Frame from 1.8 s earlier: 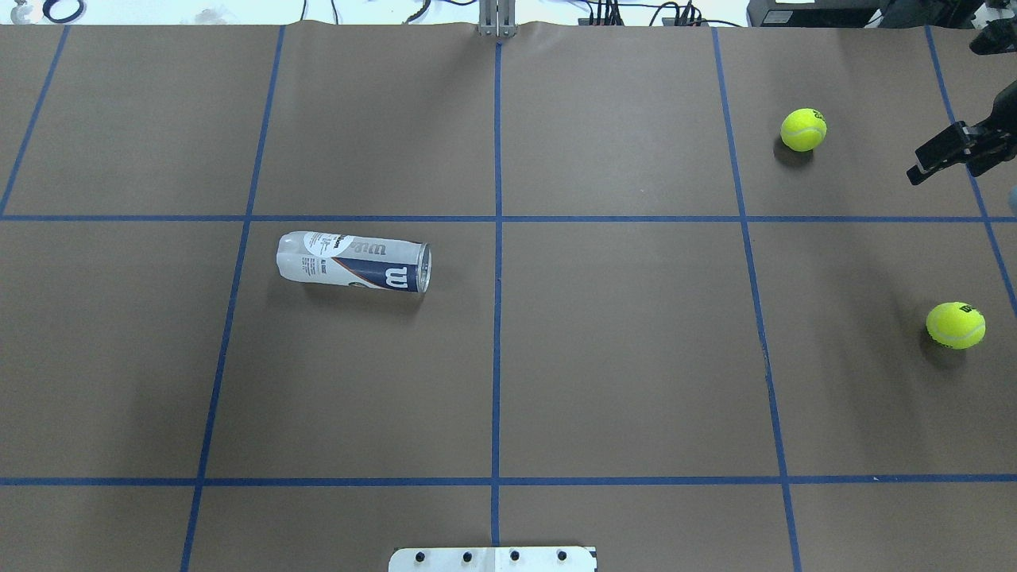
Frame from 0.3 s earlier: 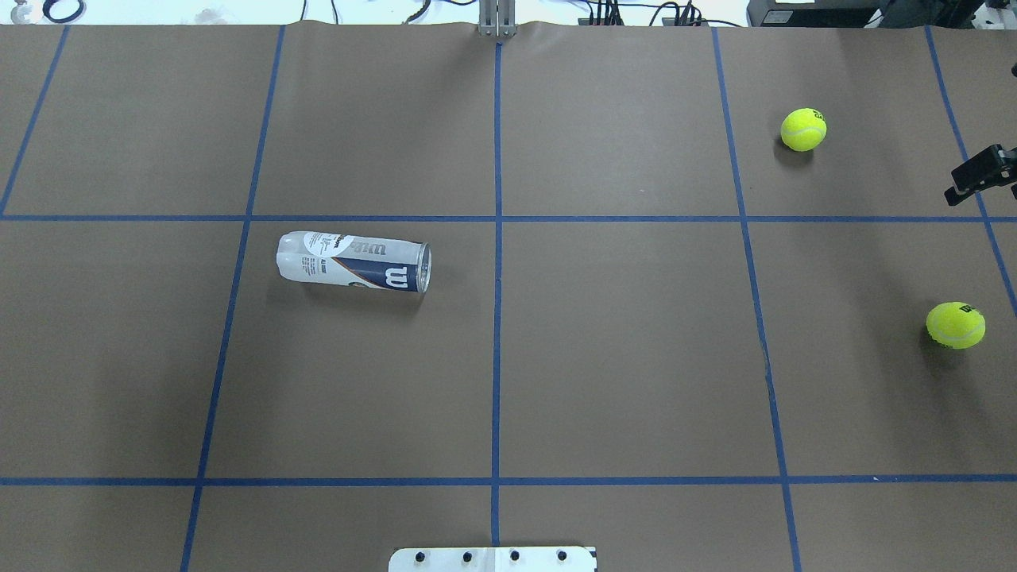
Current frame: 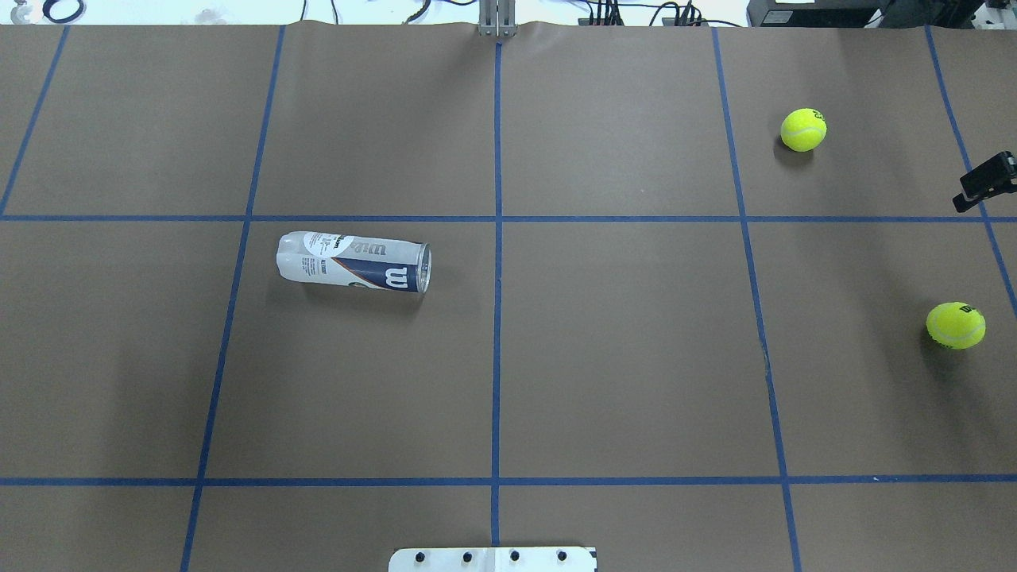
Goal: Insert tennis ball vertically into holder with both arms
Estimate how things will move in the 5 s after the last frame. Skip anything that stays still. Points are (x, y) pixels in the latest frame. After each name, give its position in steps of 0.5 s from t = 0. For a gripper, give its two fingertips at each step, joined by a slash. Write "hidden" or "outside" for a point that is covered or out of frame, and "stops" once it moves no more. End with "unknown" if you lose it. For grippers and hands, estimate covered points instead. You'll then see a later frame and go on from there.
robot's left gripper: outside outside/(54, 179) (164, 158)/(213, 187) (291, 179)/(335, 220) (344, 188)/(379, 238) (362, 202)/(376, 260) (396, 207)/(403, 264) (410, 225)/(416, 280) (419, 240)/(421, 296) stops

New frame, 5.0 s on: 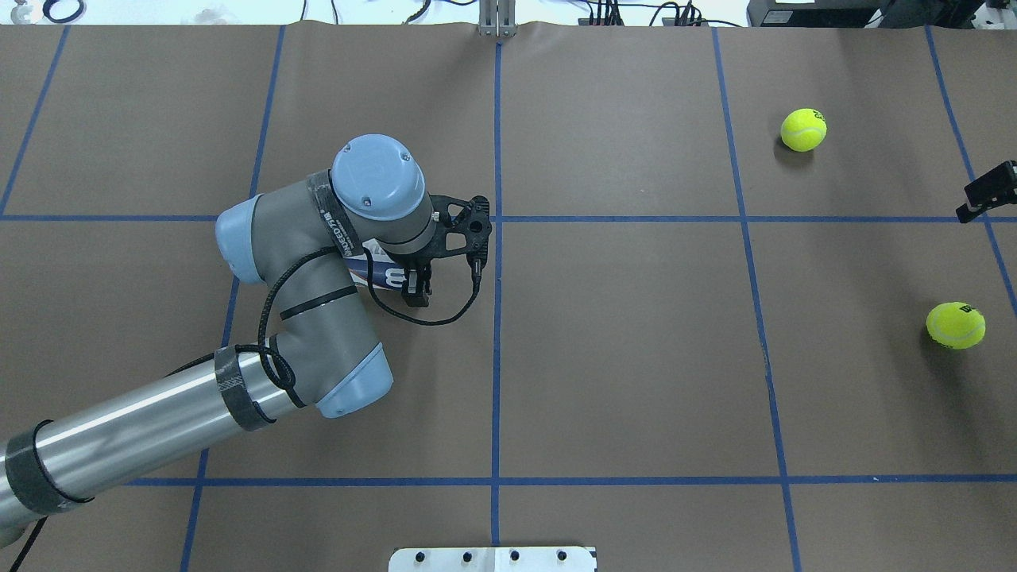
clear tennis ball can: (354, 262) (355, 261) (365, 250) (408, 213) (462, 189) (499, 201) (510, 220) (516, 228) stops
robot's left gripper: (426, 238)/(422, 293) (424, 243)/(420, 295) (428, 240)/(425, 286) (457, 170)/(465, 218) (500, 126)/(524, 174) (517, 150)/(550, 196) (505, 173)/(542, 215) (511, 182)/(549, 223) stops
robot's right gripper: (962, 217)/outside (962, 217)/outside (962, 216)/outside (960, 211)/outside (957, 204)/outside (947, 197)/(1004, 194) (943, 196)/(997, 191) (951, 246)/(1006, 241) (957, 301)/(1014, 293) (951, 320)/(1008, 309) (940, 326)/(996, 317)

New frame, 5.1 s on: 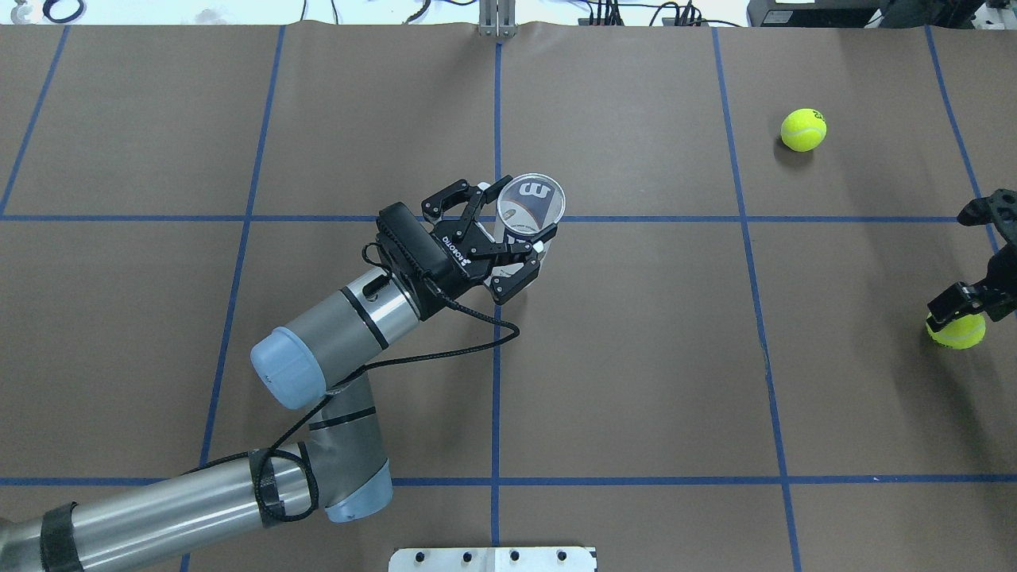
clear tennis ball can: (521, 232) (521, 233) (519, 236) (515, 249) (515, 255) (515, 260) stops
yellow tennis ball: (955, 326) (956, 327) (935, 306) (833, 213) (761, 173) (690, 147) (616, 151) (549, 173) (514, 207) (515, 228) (518, 239)
robot's left gripper: (513, 183)/(552, 225) (513, 184)/(552, 226) (511, 186)/(550, 227) (503, 201)/(541, 243) (501, 208)/(539, 249) (500, 215)/(539, 255) (498, 222)/(539, 264) stops
robot's right gripper: (935, 326)/(990, 316) (927, 332)/(977, 322) (912, 313)/(950, 305) (808, 215)/(849, 217) (728, 156)/(770, 171) (657, 137)/(701, 160) (567, 142)/(613, 170) (510, 164)/(557, 191) (485, 196)/(532, 222) (492, 217)/(539, 242) (493, 226)/(541, 251)

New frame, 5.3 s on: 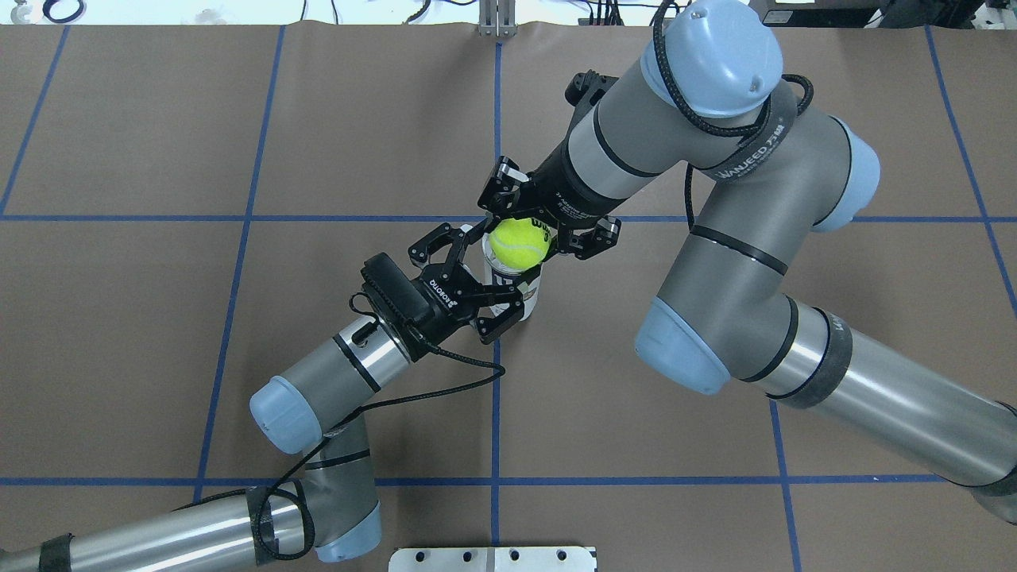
yellow tennis ball: (518, 243) (513, 271) (510, 289) (509, 289) (508, 289) (507, 289) (507, 289) (507, 289) (507, 289) (507, 289) hidden
yellow tennis ball: hidden hidden hidden hidden (803, 130) (803, 130) (802, 128) (795, 118) (718, 130) (592, 205) (530, 235)
robot's right gripper: (492, 229)/(540, 253) (486, 223)/(551, 256) (510, 214)/(574, 248) (675, 154)/(735, 176) (778, 115)/(836, 123) (783, 106)/(837, 115) (775, 123)/(826, 132) (776, 111)/(814, 119) (691, 120)/(736, 141) (558, 199)/(605, 226) (504, 228)/(552, 254)

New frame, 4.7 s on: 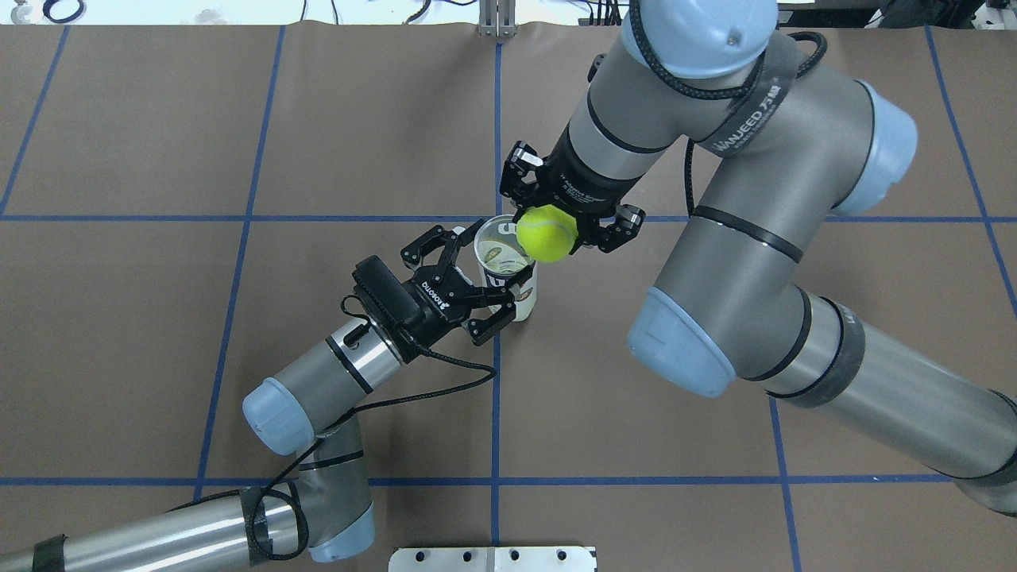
yellow tennis ball: (545, 234) (519, 236) (510, 240) (506, 249) (508, 265) stops
robot's left gripper: (488, 225)/(529, 267) (488, 225)/(529, 267) (487, 225)/(529, 267) (487, 225)/(528, 267) (487, 225)/(528, 268) (479, 218)/(527, 265) (412, 205)/(462, 253) (280, 149)/(332, 185) (213, 108)/(268, 127) (142, 83)/(199, 90) (73, 77)/(134, 89)
robot's right gripper: (524, 219)/(571, 245) (495, 226)/(543, 252) (485, 221)/(532, 246) (480, 223)/(540, 254) (481, 222)/(548, 256) (511, 209)/(576, 244) (578, 192)/(643, 224) (665, 168)/(731, 191) (706, 155)/(773, 173) (734, 137)/(802, 152) (800, 121)/(867, 127)

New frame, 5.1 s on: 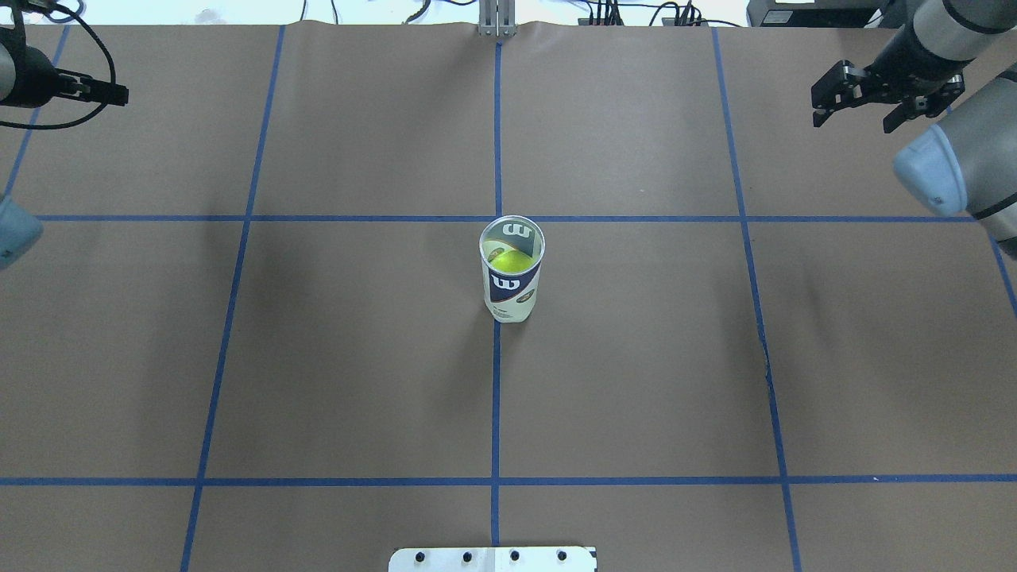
robot's left gripper: (58, 86)/(120, 100) outside/(3, 125) outside outside outside outside outside outside stops
robot's right gripper: (818, 123)/(883, 128) (881, 134)/(944, 138) (937, 152)/(998, 154) (951, 159)/(1012, 160) (963, 157)/outside (967, 162)/outside (971, 168)/outside (974, 169)/outside (977, 170)/outside (1009, 170)/outside outside

